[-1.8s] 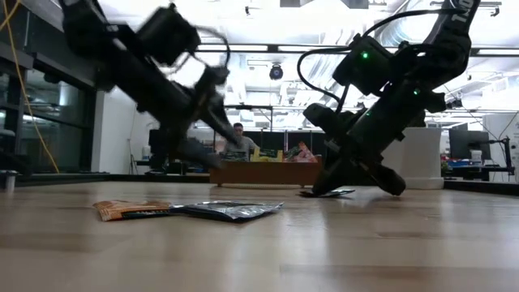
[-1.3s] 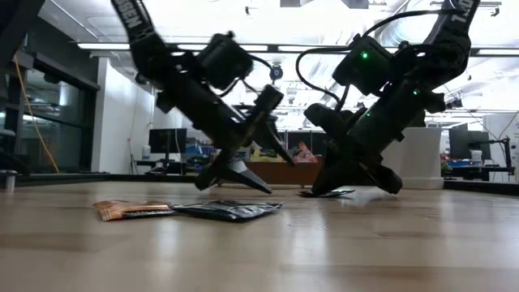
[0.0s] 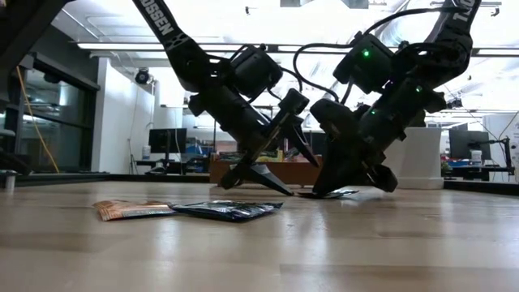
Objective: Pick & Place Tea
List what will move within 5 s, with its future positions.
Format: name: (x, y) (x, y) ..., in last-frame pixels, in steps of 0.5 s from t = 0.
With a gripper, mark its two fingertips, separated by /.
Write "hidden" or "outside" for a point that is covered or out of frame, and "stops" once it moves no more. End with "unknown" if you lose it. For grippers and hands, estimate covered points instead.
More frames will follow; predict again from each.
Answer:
black and green tea packet: (328, 194) (327, 194) (329, 194) (331, 195) (331, 195) (328, 194) (326, 194) (320, 194) (311, 195) (282, 181) (242, 147)
robot's left gripper: (287, 210)/(314, 182) (290, 209)/(315, 184) (293, 206)/(311, 189) (292, 207)/(308, 192) (290, 207)/(297, 202) (290, 207)/(298, 201) (290, 207)/(298, 201) (290, 207)/(298, 201) (293, 204)/(294, 204) (253, 185)/(253, 185) (227, 114)/(227, 114)
robot's right gripper: (318, 198)/(318, 198) (315, 196)/(315, 196) (308, 189)/(308, 189) (309, 190)/(309, 190) (307, 177)/(307, 177) (344, 182)/(344, 182) (344, 196)/(344, 196) (340, 198)/(340, 198) (340, 191)/(340, 191) (336, 127)/(336, 127) (337, 122)/(337, 123)

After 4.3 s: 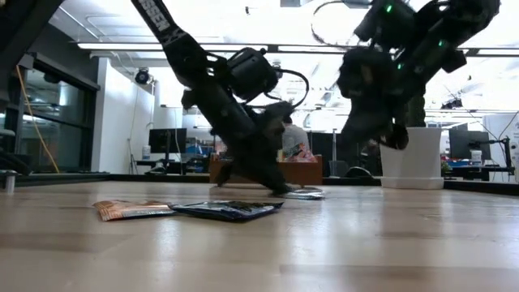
black and green tea packet: (298, 195) (258, 161) (217, 127) (214, 127) (227, 124) (230, 143) (230, 153) (230, 162) stops
robot's left gripper: (285, 194)/(285, 194) (233, 135)/(233, 135) (217, 116)/(217, 116) (213, 116)/(213, 116) (228, 113)/(228, 113) (233, 130)/(233, 130) (227, 143)/(227, 143) (230, 146)/(229, 146) (237, 122)/(234, 123) (229, 52)/(227, 48) (214, 32)/(211, 23)
robot's right gripper: (338, 152)/(338, 152) (335, 123)/(335, 123) (337, 121)/(337, 122) (335, 122)/(335, 122) (334, 122)/(334, 123) (333, 123)/(334, 123) (334, 123)/(334, 123) (334, 123)/(334, 123) (336, 125)/(336, 125) (346, 121)/(346, 121) (363, 117)/(363, 117)

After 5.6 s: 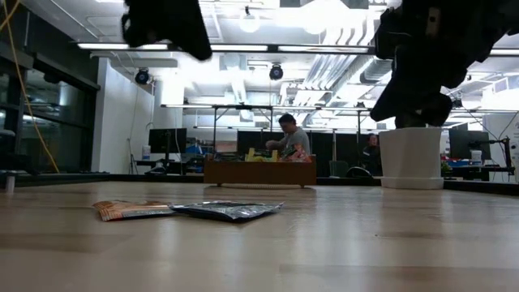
black and green tea packet: (228, 211) (235, 209) (243, 208) (251, 206) (264, 204) (264, 204) (265, 204) (268, 205) (271, 207) (287, 156) (307, 92)
robot's left gripper: (210, 61)/(211, 61) (225, 139)/(225, 139) (211, 163)/(211, 163) (218, 219)/(218, 219) (214, 243)/(214, 243) (215, 244)/(215, 244) (214, 245)/(214, 245) (215, 245)/(215, 245) (215, 223)/(223, 221) (178, 140)/(186, 137) (232, 81)/(235, 75)
robot's right gripper: (373, 118)/(373, 118) (358, 121)/(358, 121) (351, 138)/(351, 139) (348, 134)/(349, 135) (341, 123)/(344, 133) (308, 159)/(319, 185) (268, 176)/(284, 201) (277, 191)/(278, 192) (279, 190)/(279, 191) (286, 157)/(286, 157) (305, 73)/(305, 73)

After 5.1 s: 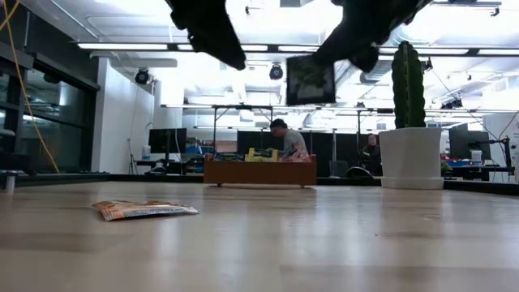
black and green tea packet: (311, 79) (317, 33) (305, 30) (294, 32) (289, 35) (288, 39) (275, 59) (242, 105) (237, 123) (232, 141) (228, 159)
robot's left gripper: (244, 67)/(245, 60) (281, 42)/(281, 32) (289, 17)/(287, 7) (289, 22)/(288, 12) (289, 21)/(289, 20) (288, 26)/(288, 26) (279, 45)/(279, 45) (244, 93)/(244, 93) (231, 123)/(231, 123) (234, 139)/(234, 139) (231, 147)/(233, 145)
robot's right gripper: (312, 62)/(312, 62) (322, 12)/(322, 12) (310, 20)/(310, 20) (299, 17)/(299, 17) (294, 14)/(294, 14) (297, 15)/(297, 17) (316, 4)/(321, 17) (335, 24)/(343, 37) stops

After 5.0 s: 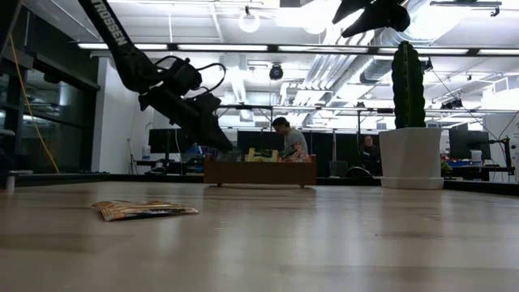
orange tea packet: (143, 210) (143, 210) (143, 210) (143, 210) (143, 210) (143, 210) (143, 210) (143, 210) (139, 210) (130, 205) (126, 199)
robot's left gripper: (231, 147)/(233, 145) (230, 122)/(234, 113) (189, 107)/(188, 102) (133, 116)/(133, 116) (98, 154)/(98, 153) (90, 190)/(90, 190) (88, 201)/(88, 201) (86, 202)/(86, 202) (87, 202)/(87, 201) (84, 203)/(84, 199) (104, 193)/(96, 163)
robot's right gripper: (332, 25)/(342, 38) (328, 26)/(335, 41) (277, 57)/(277, 59) (248, 80)/(248, 80) (197, 105)/(197, 105) (166, 179)/(166, 179) (168, 210)/(168, 210) (161, 172)/(161, 172) (161, 201)/(161, 201) (163, 217)/(163, 217) (165, 220)/(165, 220)

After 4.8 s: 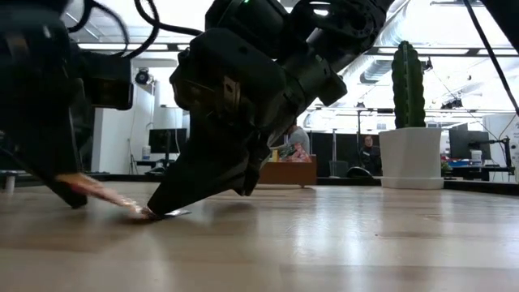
orange tea packet: (122, 200) (131, 197) (143, 193) (149, 189) (156, 186) (135, 197) (129, 203) (134, 202) (154, 202) (217, 166) hidden
robot's left gripper: (78, 204)/(71, 186) (95, 216)/(87, 178) (84, 198)/(63, 147) (105, 192)/(92, 143) (129, 172)/(136, 118) (119, 206)/(140, 164) (117, 208)/(132, 183) (132, 198)/(132, 197) (130, 203)/(130, 203) (227, 106)/(227, 106) outside
robot's right gripper: (164, 218)/(164, 218) (168, 223)/(168, 223) (174, 228)/(174, 228) (172, 227)/(172, 227) (173, 228)/(173, 228) (170, 229)/(170, 229) (166, 225)/(166, 225) (157, 213)/(157, 213) (180, 184)/(180, 184) (258, 41)/(258, 41) outside

